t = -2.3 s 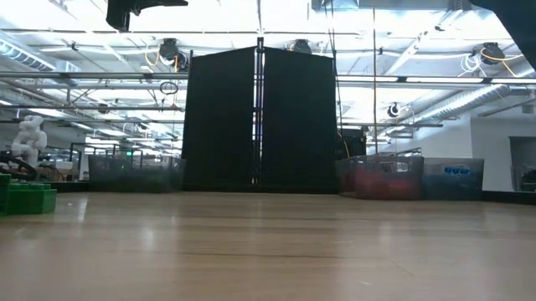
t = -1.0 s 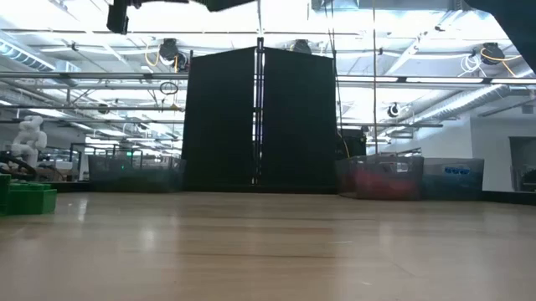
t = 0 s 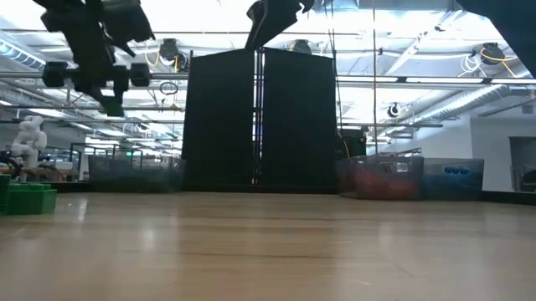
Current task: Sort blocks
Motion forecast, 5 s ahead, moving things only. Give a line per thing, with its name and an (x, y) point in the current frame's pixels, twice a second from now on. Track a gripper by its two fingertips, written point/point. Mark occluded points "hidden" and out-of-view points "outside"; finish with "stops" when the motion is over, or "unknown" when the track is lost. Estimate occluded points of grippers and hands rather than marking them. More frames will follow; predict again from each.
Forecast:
green block: (112, 106) (119, 141) (123, 171) (122, 176) (122, 176) (122, 176) (122, 176) hidden hidden hidden (122, 176)
long green block: (28, 200) (28, 200) (28, 200) (28, 200) (28, 200) (28, 200) (28, 200) (28, 200) (28, 200) (29, 166) (31, 124)
robot's left gripper: (107, 102)/(120, 101) (122, 141)/(134, 142) (125, 152)/(144, 155) (165, 115)/(181, 106) (134, 34)/(139, 5) (125, 33)/(127, 3) (124, 35)/(126, 5) stops
robot's right gripper: (253, 48)/(246, 51) (259, 51)/(252, 55) (264, 48)/(256, 55) (282, 1)/(266, 22) outside/(140, 5) (18, 52)/(43, 65) (45, 159)/(78, 156) (25, 195)/(62, 185) (21, 197)/(53, 189) (31, 195)/(46, 191) (41, 145)/(57, 147)

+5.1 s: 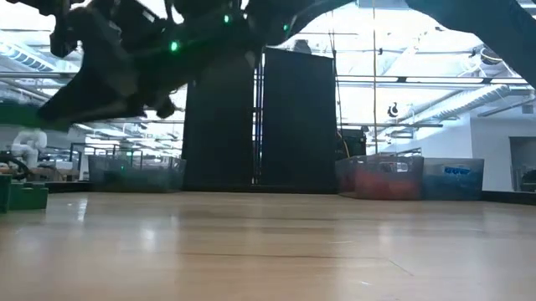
long green block: (31, 115) (105, 59) (164, 32) (173, 31) (175, 19) (173, 14) (170, 24) (163, 49) (144, 102) (140, 143) (145, 171)
robot's left gripper: (122, 39)/(125, 9) (128, 25)/outside (148, 23)/outside (162, 29)/(170, 3) (165, 27)/(173, 1) (174, 23)/outside (179, 16)/(183, 4) (154, 48)/(159, 44) (132, 110)/(138, 110) (140, 143)/(150, 142) (151, 148)/(167, 147)
robot's right gripper: (48, 118)/(63, 122) (148, 59)/(157, 61) (173, 31)/(181, 33) (181, 28)/(190, 29) (183, 19)/(192, 20) (182, 14)/(191, 15) (182, 12)/(190, 13) (191, 36)/(203, 33) (196, 51)/(208, 46) (203, 66)/(212, 59) (174, 46)/(180, 53)

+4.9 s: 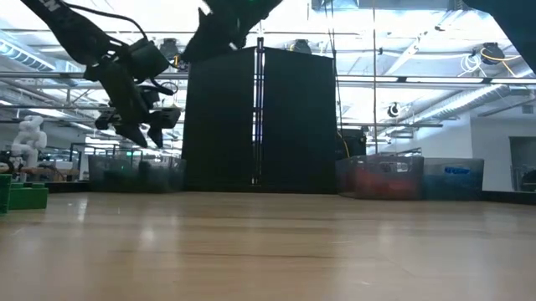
green block: (3, 193) (3, 193) (3, 193) (3, 193) (3, 193) (3, 193) hidden (97, 54) (153, 22) (165, 11) (163, 9)
robot's left gripper: (148, 147)/(162, 146) (168, 99)/(180, 85) (147, 62)/(153, 39) (142, 69)/(150, 48) (143, 69)/(150, 48) (143, 69)/(150, 48) (142, 69)/(150, 48) (149, 54)/(155, 27) (155, 23)/outside (169, 22)/outside (173, 17)/outside
robot's right gripper: (184, 59)/(191, 61) (79, 15)/(91, 33) outside outside/(1, 172) outside/(6, 165) outside outside (72, 67)/(84, 70) (162, 26)/(167, 26) (158, 6)/(163, 6) (161, 10)/(166, 9)

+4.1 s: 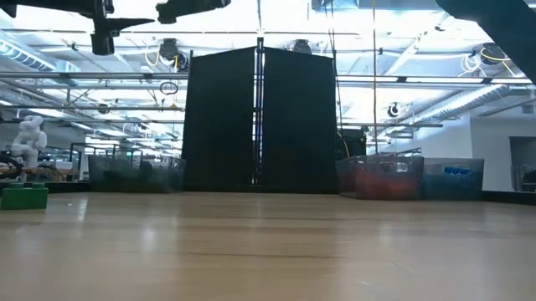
green block: (167, 13) (165, 11) (162, 8) (162, 7) (164, 6) (159, 39) (137, 113) (136, 166) (137, 176) stops
robot's left gripper: (155, 22)/outside (173, 20)/outside (173, 16)/outside (174, 12)/outside (175, 8)/outside (167, 59)/(172, 48) (129, 129)/(140, 128) (129, 151)/(150, 152) (160, 97)/(174, 76) (127, 38)/(129, 5) (122, 52)/(127, 20)
robot's right gripper: (164, 17)/(169, 17) (158, 7)/(163, 7) (161, 10)/(166, 9) (161, 5)/(166, 4) (161, 6)/(166, 5) (200, 24)/(209, 18) (216, 22)/(222, 18) (226, 33)/(228, 33) (166, 15)/(164, 31) (14, 101)/(39, 113) (3, 177)/(35, 178)

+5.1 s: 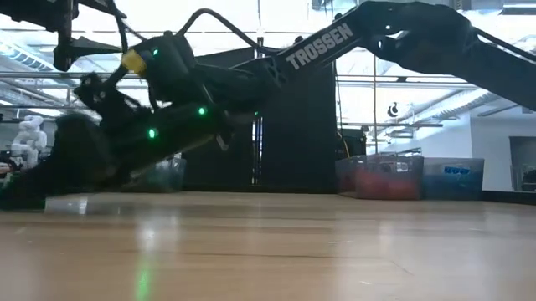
green block: (25, 196) (67, 120) (108, 43) (127, 23) (133, 29) (139, 27) (146, 25) (147, 25) (147, 27) (147, 37) (138, 96)
robot's left gripper: (122, 52)/(127, 20) (122, 53)/(127, 21) (121, 55)/(126, 22) (127, 30)/outside (137, 44)/(140, 8) (144, 45)/(146, 7) (146, 43)/(147, 6) (157, 40)/(158, 3) (161, 34)/(162, 16) (162, 35)/(163, 26) (132, 112)/(138, 110)
robot's right gripper: outside/(31, 189) (21, 197)/(35, 197) (65, 71)/(77, 76) (131, 27)/(139, 30) (132, 35)/(139, 37) (140, 36)/(146, 36) (148, 25)/(155, 26) (146, 22)/(152, 23) (146, 24)/(152, 25) (145, 28)/(156, 29) (183, 81)/(193, 75)

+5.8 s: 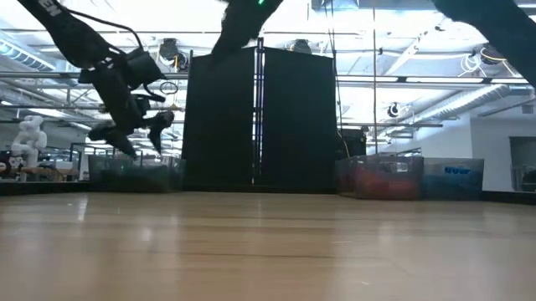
robot's left gripper: (137, 158)/(160, 154) (184, 33)/(183, 2) outside outside (132, 35)/outside (147, 100)/(148, 77) (145, 92)/(137, 64) (143, 88)/(128, 56) stops
robot's right gripper: (208, 67)/(210, 64) outside outside outside outside/(420, 21) outside/(420, 31) (444, 47)/(413, 74) (444, 54)/(414, 81) stops

